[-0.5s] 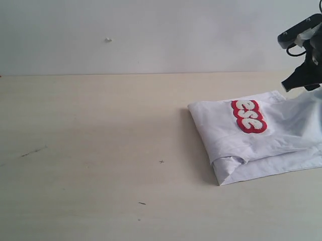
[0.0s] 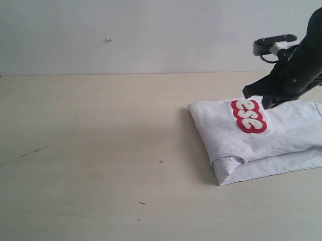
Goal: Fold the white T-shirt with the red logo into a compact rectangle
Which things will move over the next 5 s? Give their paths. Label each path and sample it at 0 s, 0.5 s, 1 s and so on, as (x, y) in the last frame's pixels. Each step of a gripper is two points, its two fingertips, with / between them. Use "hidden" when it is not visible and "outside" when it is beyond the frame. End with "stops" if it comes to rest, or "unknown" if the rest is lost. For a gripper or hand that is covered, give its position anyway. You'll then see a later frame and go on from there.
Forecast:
white T-shirt with red logo: (265, 136) (265, 136) (265, 136) (236, 139) (228, 141) stops
robot's right gripper: (262, 109)/(266, 109) (211, 153)/(211, 153) (230, 126)/(230, 126) (190, 146)/(190, 146) (192, 92)/(192, 92) (242, 33)/(242, 33) outside outside outside outside outside

